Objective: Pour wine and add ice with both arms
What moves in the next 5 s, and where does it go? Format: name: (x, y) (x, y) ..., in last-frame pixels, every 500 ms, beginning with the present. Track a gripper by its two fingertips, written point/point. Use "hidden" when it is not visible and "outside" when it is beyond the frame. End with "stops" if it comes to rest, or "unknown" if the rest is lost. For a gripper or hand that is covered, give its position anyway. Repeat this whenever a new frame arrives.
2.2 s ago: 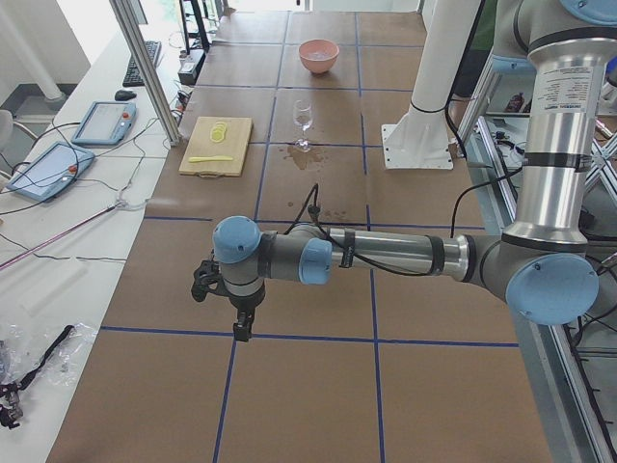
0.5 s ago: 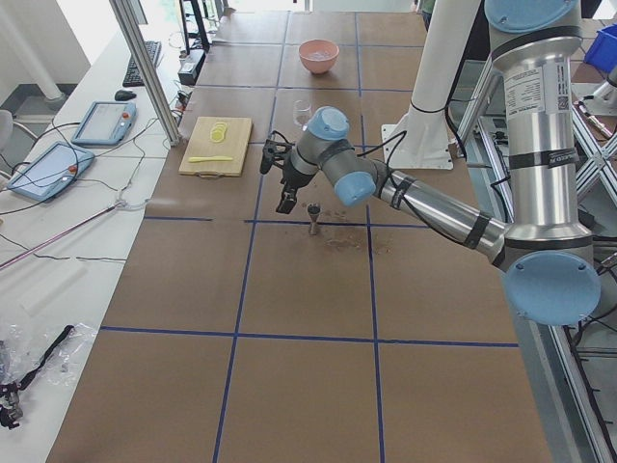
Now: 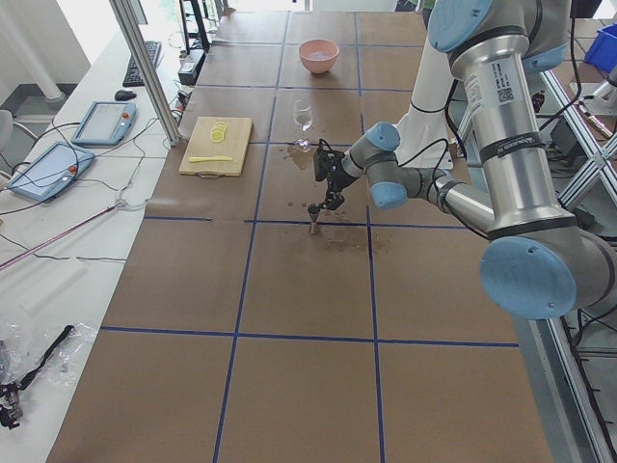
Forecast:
steel jigger: (313, 219) (313, 219) (313, 219) (313, 219) (313, 219) (313, 219) (313, 219) (313, 217) (312, 215) (312, 213) (311, 204)
robot's left gripper: (318, 208)/(316, 183) (329, 215)/(326, 192) (319, 223)/(317, 202) (310, 230)/(308, 208) (311, 232)/(309, 211) (313, 232)/(312, 213) (311, 230)/(311, 216) (310, 230)/(310, 219) (310, 228)/(310, 220) (309, 219)/(309, 214) (308, 214)/(308, 209)

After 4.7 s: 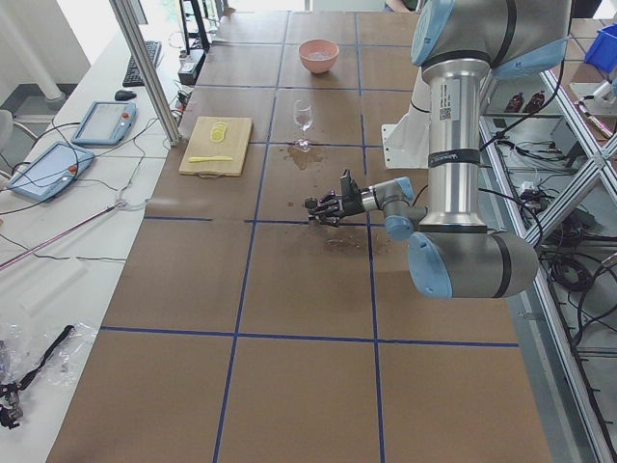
steel jigger: (311, 212) (310, 201) (306, 182) (305, 167) (304, 150) (303, 126) (301, 118) (300, 110) stops
robot's left gripper: (308, 218)/(308, 213) (308, 209)/(308, 204) (303, 191)/(304, 187) (301, 170)/(301, 165) (301, 153)/(301, 149) (298, 133)/(299, 129) (293, 120)/(295, 116) (292, 114)/(294, 111) (295, 111)/(297, 108) (299, 112)/(301, 110) (299, 113)/(301, 111)
robot's right gripper: (294, 3)/outside (294, 3)/outside (294, 3)/outside (294, 3)/outside (294, 3)/outside (294, 3)/outside (294, 3)/outside (294, 1)/outside (294, 4)/outside (297, 14)/(300, 10) (299, 21)/(302, 17)

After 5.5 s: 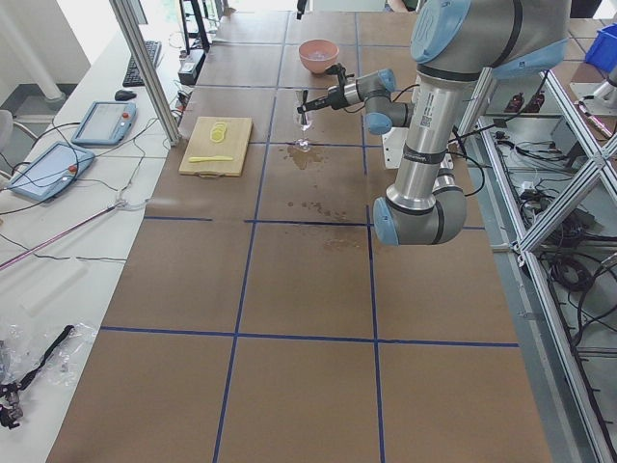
steel jigger: (303, 107) (299, 106) (297, 105) (295, 104) (297, 103) (299, 102) (302, 100) (301, 113) (300, 127) (299, 140) (299, 155)
robot's left gripper: (297, 111)/(300, 111) (294, 109)/(296, 111) (293, 109)/(295, 111) (291, 107)/(293, 110) (290, 106)/(292, 110) (295, 104)/(297, 109) (298, 102)/(300, 107) (297, 100)/(299, 104) (295, 106)/(297, 109) (293, 140)/(295, 142) (293, 172)/(295, 174)

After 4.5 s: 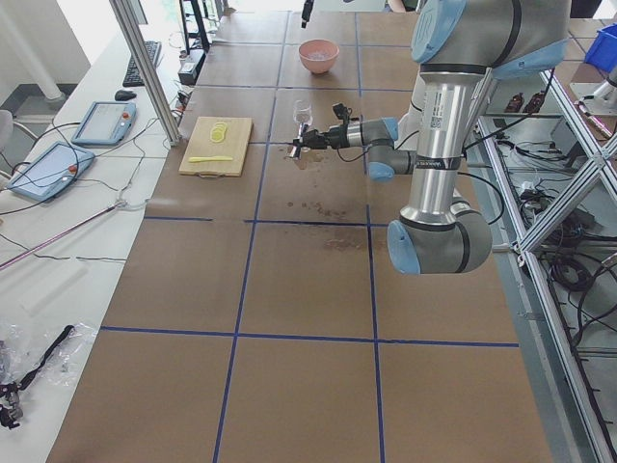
steel jigger: (299, 141) (299, 156) (299, 171) (299, 176) (299, 178) (299, 180) (299, 182) (299, 185) (301, 193) (304, 202) (306, 210)
robot's left gripper: (293, 141)/(295, 143) (293, 173)/(295, 174) (292, 175)/(294, 176) (292, 178)/(294, 178) (292, 179)/(294, 180) (292, 180)/(294, 180) (292, 180)/(294, 180) (292, 185)/(295, 185) (293, 203)/(295, 200) (297, 208)/(299, 204) (301, 214)/(302, 209)
robot's right gripper: (304, 31)/(307, 25) (305, 33)/(308, 26) (309, 45)/(311, 37) (313, 56)/(314, 48) (316, 61)/(317, 52) (317, 61)/(318, 56) (318, 59)/(319, 56) (319, 53)/(319, 50) (317, 47)/(317, 45) (315, 42)/(315, 40) (313, 38)/(314, 37)

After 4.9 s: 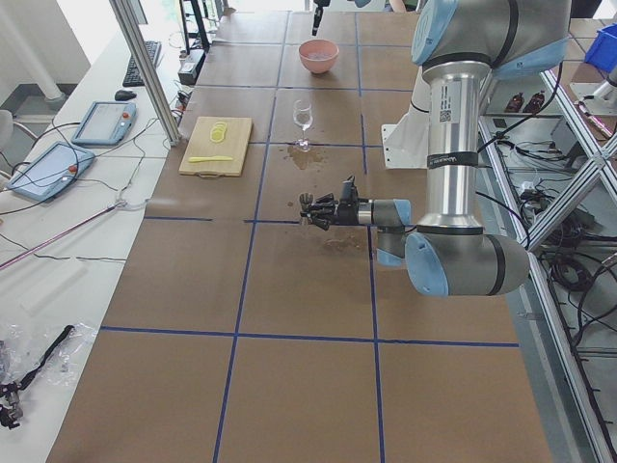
robot's left gripper: (300, 213)/(302, 209) (302, 215)/(303, 211) (302, 219)/(304, 215) (303, 219)/(304, 215) (303, 219)/(305, 214) (303, 223)/(307, 211) (305, 223)/(312, 204) (308, 228)/(315, 209) (313, 229)/(323, 211) (325, 241)/(337, 222) (342, 244)/(353, 223)

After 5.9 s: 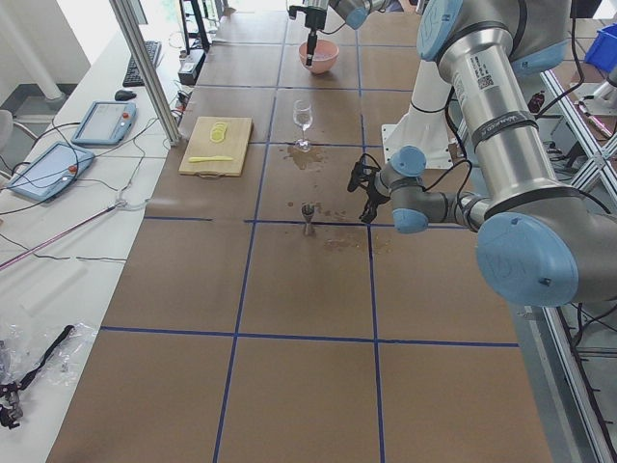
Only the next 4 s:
robot's left gripper: (361, 219)/(368, 196) (360, 209)/(365, 185) (358, 198)/(363, 173) (362, 192)/(366, 167) (350, 190)/(355, 166) (314, 191)/(322, 168) (272, 200)/(285, 178) (233, 233)/(249, 209) (214, 281)/(234, 253)
robot's right gripper: (307, 68)/(307, 68) (310, 84)/(310, 83) (305, 91)/(305, 90) (300, 97)/(301, 97) (302, 100)/(302, 99) (301, 98)/(303, 97) (295, 84)/(297, 82) (285, 69)/(286, 62) (284, 42)/(282, 33)

